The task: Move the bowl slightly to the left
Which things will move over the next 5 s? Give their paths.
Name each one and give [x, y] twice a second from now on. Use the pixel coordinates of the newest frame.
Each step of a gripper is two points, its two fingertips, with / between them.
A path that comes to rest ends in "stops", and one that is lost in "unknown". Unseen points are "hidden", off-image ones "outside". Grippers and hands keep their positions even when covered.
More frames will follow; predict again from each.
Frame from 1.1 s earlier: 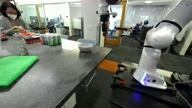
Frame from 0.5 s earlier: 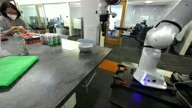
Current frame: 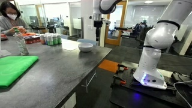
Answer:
white bowl: [85, 47] [85, 47] [85, 47] [86, 47] [87, 47] [83, 47] [76, 49] [76, 53] [75, 56] stops
gripper: [97, 38]/[97, 41] [92, 43]/[94, 46] [88, 45]/[91, 48] [90, 49]/[91, 51] [91, 50]/[91, 50] [86, 48]/[87, 48] [80, 51]/[81, 51] [80, 57]/[81, 57] [81, 60]/[81, 61] [79, 58]/[83, 62] [78, 50]/[81, 56]

